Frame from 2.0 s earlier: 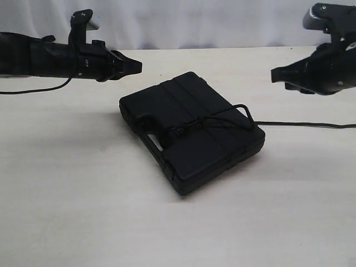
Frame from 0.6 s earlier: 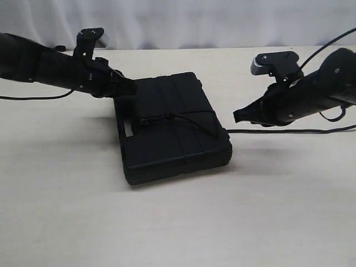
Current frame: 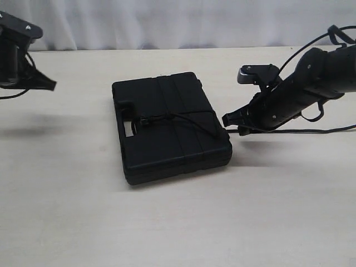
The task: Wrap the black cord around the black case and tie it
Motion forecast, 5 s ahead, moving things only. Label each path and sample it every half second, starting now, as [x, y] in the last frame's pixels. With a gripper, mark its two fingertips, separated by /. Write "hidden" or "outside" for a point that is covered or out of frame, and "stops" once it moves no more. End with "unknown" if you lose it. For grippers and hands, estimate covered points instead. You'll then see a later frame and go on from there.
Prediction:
black plastic case: [171, 128] [171, 128] [171, 128] [162, 128] [154, 129] stops
black cord: [231, 130] [231, 130] [231, 130] [226, 134] [220, 138] [220, 138] [220, 138] [220, 138] [220, 138] [221, 134] [223, 127]
robot's left gripper: [13, 73]/[13, 73] [68, 98]/[68, 98] [8, 110]/[8, 110] [69, 119]/[69, 119] [82, 115]/[82, 115] [144, 88]/[153, 108] [91, 4]/[104, 21] [105, 40]/[115, 44] [112, 86]/[112, 87] [143, 96]/[140, 123] [153, 114]/[153, 118]
robot's right gripper: [239, 133]/[241, 133] [232, 140]/[234, 140] [232, 131]/[234, 131] [222, 137]/[224, 137] [207, 147]/[209, 147] [244, 100]/[254, 98] [262, 83]/[279, 81] [263, 95]/[279, 93] [262, 90]/[278, 88] [262, 94]/[279, 92] [260, 98]/[277, 96]

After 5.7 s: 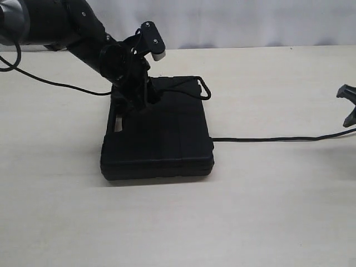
black cord: [225, 117] [224, 115] [224, 113] [224, 112] [222, 111] [220, 108] [217, 106] [212, 110] [210, 111] [211, 112] [214, 116]
robot's left gripper: [156, 96]/[157, 100] [157, 94]/[159, 98] [157, 91]/[159, 95] [157, 90]/[159, 94] [158, 90]/[160, 94] [158, 90]/[160, 94] [157, 89]/[160, 93] [156, 85]/[158, 89] [156, 83]/[158, 87] [155, 80]/[157, 84] [165, 93]/[167, 97]
robot's right gripper: [343, 126]/outside [339, 126]/[353, 138] [350, 129]/outside [347, 116]/outside [339, 117]/[350, 129] [318, 116]/[320, 118] [240, 80]/[242, 81] [211, 96]/[212, 96] [205, 103]/[206, 103] [205, 107]/[206, 107] [210, 103]/[211, 103]

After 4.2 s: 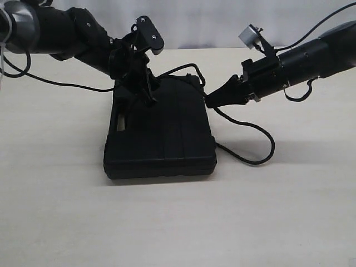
black cord: [210, 111] [211, 112] [216, 118] [216, 121] [214, 120] [217, 123] stops
robot's left gripper: [155, 83]/[158, 87] [156, 84]/[158, 88] [174, 98]/[176, 103] [179, 116]/[180, 121] [179, 115]/[180, 121] [179, 120]/[179, 125] [180, 122]/[180, 127] [180, 123]/[180, 128] [181, 101]/[183, 127] [67, 42]/[90, 50] [66, 41]/[89, 49]
robot's right gripper: [205, 104]/[206, 104] [206, 103]/[207, 103] [210, 102]/[211, 102] [211, 95]/[212, 95] [204, 88]/[212, 91] [203, 84]/[212, 88] [198, 92]/[211, 89] [194, 108]/[206, 97] [192, 95]/[205, 84] [183, 105]/[195, 93] [185, 109]/[197, 97]

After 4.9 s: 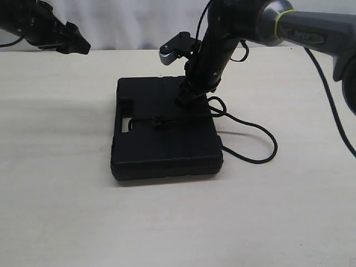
black plastic case: [165, 129] [165, 129] [165, 129] [165, 129] [165, 129] [164, 128] [162, 127] [167, 124] [172, 121] stops
black cord: [217, 126] [216, 123] [204, 102] [193, 81] [187, 71] [189, 79] [191, 80] [207, 80] [224, 80] [235, 97] [236, 102]
robot's left gripper: [66, 42]/[89, 50] [67, 41]/[90, 49] [67, 41]/[90, 49] [75, 45]/[96, 53] [127, 65]/[140, 83] [154, 69]/[164, 88] [173, 71]/[181, 89] [168, 93]/[176, 109] [168, 98]/[176, 115] stops
robot's right gripper: [185, 108]/[197, 96] [187, 98]/[188, 97] [180, 62]/[181, 61] [174, 1]/outside outside outside outside outside outside outside outside

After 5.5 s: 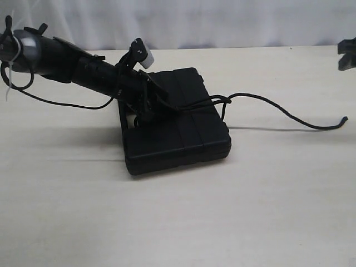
black plastic case: [172, 121] [172, 121] [172, 121] [172, 121] [184, 120] [195, 119] [184, 118] [172, 125] stops
black cord: [236, 106] [236, 106] [236, 106] [236, 105] [239, 102] [239, 98] [229, 94] [221, 103] [220, 105] [221, 110] [224, 110]
robot's left gripper: [168, 98]/[176, 115] [168, 98]/[176, 115] [168, 99]/[176, 116] [169, 96]/[177, 112] [170, 95]/[178, 112] [171, 95]/[178, 112] [189, 91]/[194, 109] [208, 92]/[212, 100] [210, 96]/[211, 99] [201, 93]/[201, 93] [200, 110]/[200, 110]
robot's right gripper: [333, 68]/outside [246, 93]/[262, 76] [233, 105]/[245, 84] [243, 100]/[243, 98] [264, 82]/[265, 80] [239, 74]/[240, 72] [231, 62]/[232, 60] [222, 73]/[223, 71] [222, 76]/[223, 74] [220, 86]/[221, 85] [222, 85]/[223, 84]

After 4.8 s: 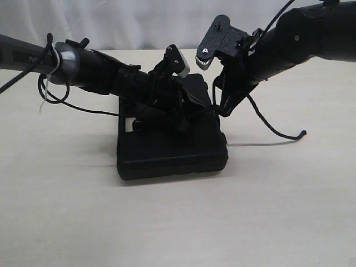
black cord: [221, 110] [229, 110] [243, 115] [245, 117] [245, 115] [237, 105] [234, 107] stops
robot's left gripper: [203, 110]/[203, 110] [200, 109]/[200, 109] [200, 110]/[200, 110] [200, 110]/[200, 110] [200, 110]/[200, 110] [199, 108]/[199, 108] [193, 90]/[193, 90] [194, 92]/[194, 92] [194, 92]/[194, 92] [161, 54]/[161, 54] [94, 7]/[94, 7]
robot's right gripper: [219, 86]/[220, 84] [241, 83]/[243, 82] [267, 115]/[269, 114] [274, 128]/[275, 127] [268, 128]/[282, 115] [271, 90]/[294, 74] [296, 45]/[315, 34] [264, 95]/[266, 95] [265, 98]/[267, 97] [291, 39]/[293, 39] outside

